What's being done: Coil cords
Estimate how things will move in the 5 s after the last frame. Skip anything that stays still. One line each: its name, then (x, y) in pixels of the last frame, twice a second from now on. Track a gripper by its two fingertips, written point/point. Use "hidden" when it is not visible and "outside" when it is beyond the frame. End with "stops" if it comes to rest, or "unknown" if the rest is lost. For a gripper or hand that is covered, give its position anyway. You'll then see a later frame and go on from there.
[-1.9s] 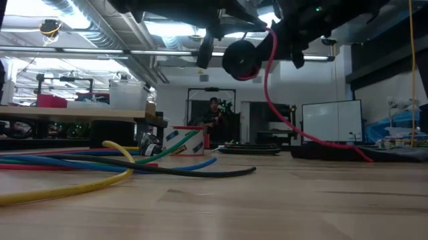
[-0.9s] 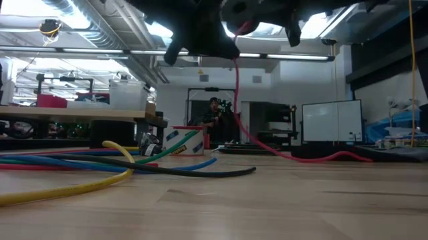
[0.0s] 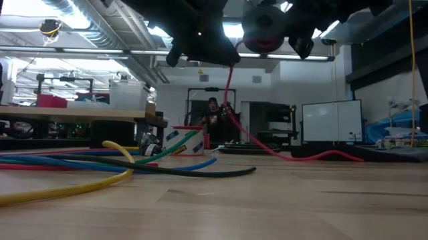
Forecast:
red cord: (253, 123) (253, 120) (291, 105) (329, 89) (334, 83) (318, 83) (313, 83) (313, 82) (325, 79) (343, 77) (324, 78)
black spool: (264, 28) (257, 11) (256, 7) (254, 3) (261, 2) (275, 2) hidden hidden hidden hidden hidden
robot's left gripper: (234, 64)/(239, 61) (234, 64)/(238, 62) (244, 68)/(247, 66) (248, 79)/(251, 77) (244, 64)/(248, 60) (291, 50)/(295, 45) (293, 49)/(296, 43) (304, 35)/(306, 28) outside (312, 6)/outside (313, 4)/outside
robot's right gripper: (270, 32)/(270, 33) (264, 16)/(264, 17) outside outside (254, 5)/(254, 5) (254, 4)/(254, 5) (254, 7)/(254, 7) (255, 10)/(255, 10) (257, 17)/(257, 17) (261, 7)/(261, 8) (258, 14)/(258, 14)

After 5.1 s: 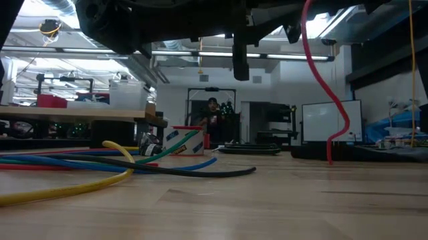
red cord: (320, 78) (313, 79) (312, 79) (312, 79) (295, 82) (278, 85) (270, 88) (265, 89) (264, 87) (264, 86) (267, 88)
black spool: hidden hidden hidden hidden (276, 2) (274, 9) (271, 21) (273, 36) (285, 56) (296, 77) (297, 95)
robot's left gripper: (313, 4)/outside outside outside outside (308, 29)/(308, 29) (309, 20)/(309, 20) (307, 30)/(307, 30) (277, 44)/(277, 44) (277, 41)/(277, 41) (261, 41)/(261, 41) (253, 37)/(253, 37)
robot's right gripper: (258, 14)/(258, 14) (258, 14)/(258, 14) (257, 17)/(257, 17) (257, 15)/(257, 15) outside (264, 19)/(264, 19) (261, 28)/(261, 28) (266, 42)/(266, 42) (275, 62)/(275, 62) (295, 78)/(295, 78) (302, 89)/(302, 90)

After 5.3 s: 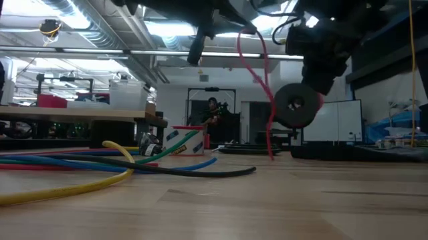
red cord: (269, 90) (249, 85) (246, 78) (243, 73) (236, 76) (223, 77) (206, 75) (215, 77) (223, 81) (228, 86) (231, 86)
black spool: (297, 105) (272, 101) (250, 72) (232, 45) (238, 28) (248, 21) (263, 33) (272, 52) (274, 65) (261, 67) (246, 61)
robot's left gripper: (256, 31)/(256, 31) (261, 13)/(261, 13) (263, 3)/(263, 3) (263, 1)/(263, 1) (248, 25)/(248, 25) (221, 56)/(221, 56) (206, 72)/(206, 72) (208, 75)/(208, 75) (228, 50)/(228, 50) (238, 39)/(238, 39) (243, 31)/(244, 31)
robot's right gripper: (297, 103)/(297, 103) (277, 99)/(277, 99) (250, 67)/(250, 67) (239, 46)/(239, 46) (239, 29)/(239, 29) (256, 24)/(256, 24) (273, 40)/(273, 40) (286, 61)/(286, 61) (283, 69)/(283, 69) (272, 62)/(272, 63) (247, 65)/(247, 65)

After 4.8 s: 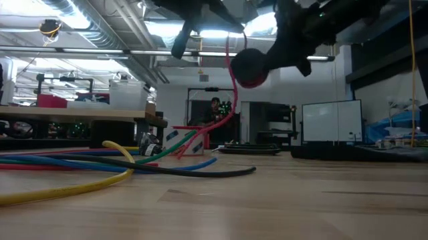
red cord: (231, 89) (231, 81) (230, 73) (245, 67) (256, 65) (258, 63) (262, 61) (266, 59) (274, 53) stops
black spool: (249, 67) (241, 53) (232, 38) (229, 30) (228, 26) (227, 21) (227, 17) (227, 12) (227, 7) stops
robot's left gripper: (243, 30)/(243, 30) (246, 33)/(246, 33) (244, 37)/(247, 33) (242, 44)/(246, 38) (235, 46)/(236, 44) (233, 57)/(237, 52) (245, 69)/(256, 56) (252, 57)/(263, 41) (256, 50)/(266, 34) (256, 46)/(267, 30) (270, 44)/(281, 28)
robot's right gripper: (259, 69)/(259, 69) (240, 55)/(240, 55) (237, 42)/(237, 42) (235, 36)/(235, 36) (235, 36)/(235, 36) (233, 27)/(233, 27) (233, 27)/(233, 27) (232, 18)/(232, 18) (232, 12)/(232, 12) (232, 8)/(232, 9) (232, 7)/(232, 8)

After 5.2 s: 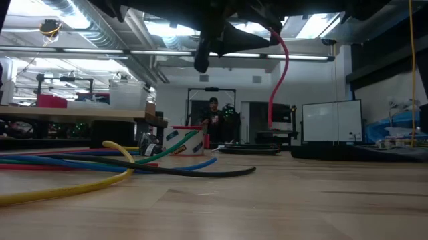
red cord: (277, 53) (276, 54) (274, 55) (274, 55) (274, 55) (272, 53) (269, 56) (257, 67) (243, 72) (247, 69) (258, 62)
black spool: (229, 5) (229, 5) (229, 5) (229, 4) (229, 4) (229, 4) (230, 3) (236, 4) (241, 7) (241, 6) (237, 4)
robot's left gripper: (270, 44)/(280, 28) (268, 40)/(279, 26) (273, 34)/(274, 33) (273, 35)/(275, 33) (269, 43)/(276, 32) (272, 28)/(276, 21) (275, 26)/(275, 26) (263, 52)/(263, 52) (233, 79)/(233, 79) (252, 60)/(252, 60) (261, 46)/(261, 46)
robot's right gripper: (232, 6)/(232, 6) (232, 4)/(232, 4) (232, 2)/(232, 2) (232, 2)/(232, 2) outside outside outside outside (255, 14)/(255, 14) (250, 8)/(250, 9) (245, 8)/(245, 8)

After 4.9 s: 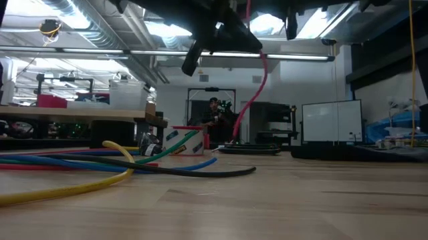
red cord: (257, 63) (258, 57) (254, 62) (242, 73) (232, 80) (231, 83) (246, 93) (256, 98) (258, 95) (249, 76) (239, 53)
black spool: (239, 3) (231, 5) (228, 6) (228, 5) (244, 20) (268, 46) (277, 70) (273, 85) (262, 89) (240, 68) (231, 51)
robot's left gripper: (260, 49)/(260, 49) (262, 46)/(262, 46) (261, 48)/(261, 48) (251, 69)/(251, 69) (227, 92)/(227, 92) (223, 86)/(223, 86) (236, 82)/(236, 82) (240, 82)/(240, 82) (251, 65)/(251, 65) (257, 56)/(257, 56) (259, 50)/(263, 43)
robot's right gripper: (248, 6)/(248, 6) (236, 11)/(236, 11) (233, 11)/(233, 11) (231, 1)/(231, 1) (253, 21)/(253, 21) (276, 52)/(276, 52) (285, 75)/(285, 76) (282, 80)/(282, 80) (270, 89)/(270, 89) (249, 67)/(249, 67) (241, 50)/(241, 50)

